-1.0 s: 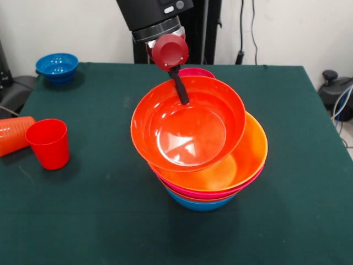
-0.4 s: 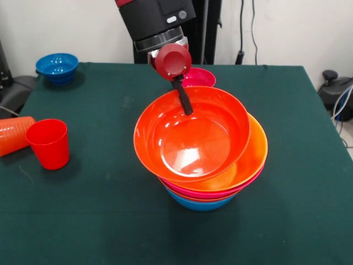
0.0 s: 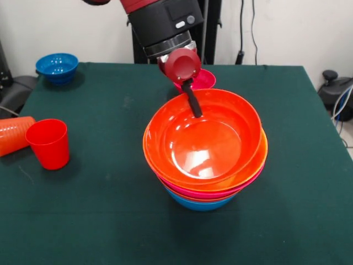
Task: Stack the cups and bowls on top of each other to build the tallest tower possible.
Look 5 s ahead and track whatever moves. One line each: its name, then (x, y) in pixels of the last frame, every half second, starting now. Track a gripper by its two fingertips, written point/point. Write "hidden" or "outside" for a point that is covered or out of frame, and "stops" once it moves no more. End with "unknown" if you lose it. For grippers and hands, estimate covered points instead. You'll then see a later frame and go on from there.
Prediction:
shallow orange bowl: (204, 137) (222, 142) (214, 143) (206, 139) (198, 141) (203, 150) (205, 153) stops
gripper: (202, 116)/(202, 116) (220, 117)/(216, 114) (222, 116)/(214, 112) (208, 104)/(200, 101) (168, 85)/(162, 83) (152, 80)/(147, 78) (147, 57)/(142, 56) (144, 35)/(138, 36) (138, 3)/(133, 5) outside outside

